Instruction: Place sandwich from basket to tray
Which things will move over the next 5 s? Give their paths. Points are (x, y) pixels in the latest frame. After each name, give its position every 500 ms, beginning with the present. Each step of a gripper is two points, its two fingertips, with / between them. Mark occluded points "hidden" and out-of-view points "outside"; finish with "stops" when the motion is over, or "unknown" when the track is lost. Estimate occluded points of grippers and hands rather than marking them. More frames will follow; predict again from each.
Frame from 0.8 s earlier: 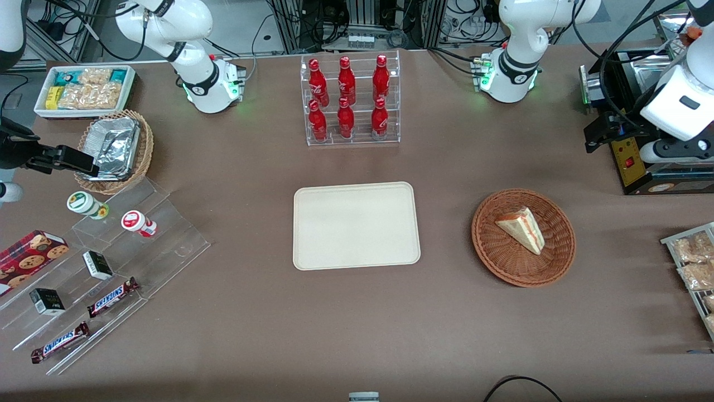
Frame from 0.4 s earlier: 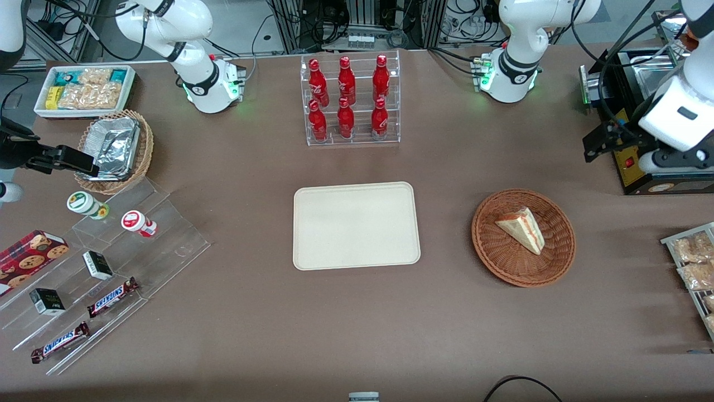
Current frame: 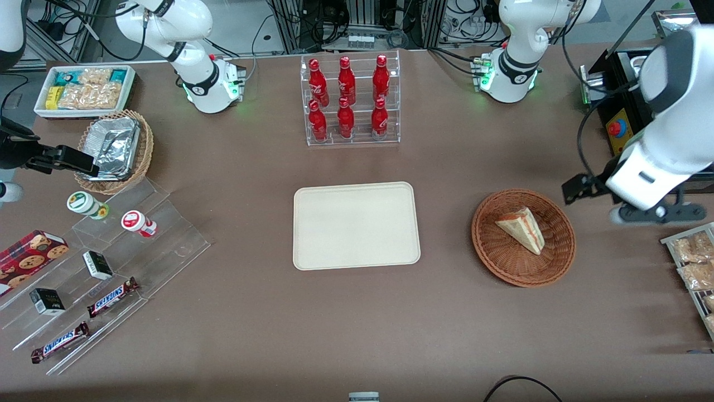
triangular sandwich: (522, 229) (522, 229) (522, 231) (522, 232) (522, 232) (523, 233) (527, 232) (510, 224) (455, 220) (401, 219) (363, 219)
gripper: (568, 200)/(612, 198) (532, 228)/(566, 219) (522, 227)/(547, 212) (516, 226)/(539, 209) (512, 226)/(534, 209) (514, 228)/(529, 216) (522, 226)/(529, 221) (519, 212)/(524, 208) (448, 204)/(455, 202) (393, 203)/(399, 202) (358, 206)/(364, 206)

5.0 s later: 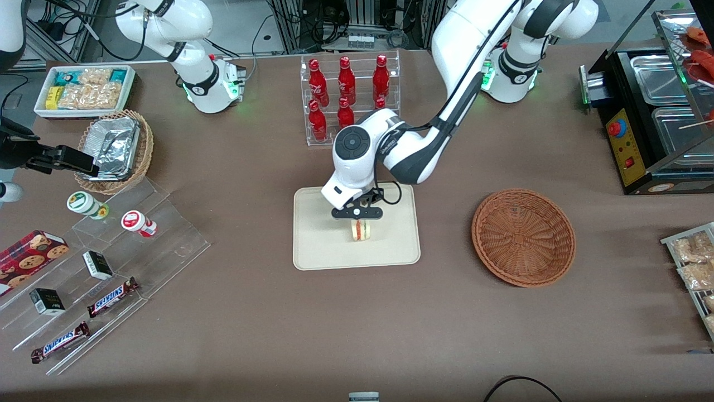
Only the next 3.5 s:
gripper: (357, 205)/(363, 205) (353, 210)/(359, 210) (350, 212)/(362, 212) (333, 213)/(364, 211) (369, 203)/(404, 195) (453, 178)/(494, 166) (537, 167)/(582, 161) (572, 162)/(618, 160)

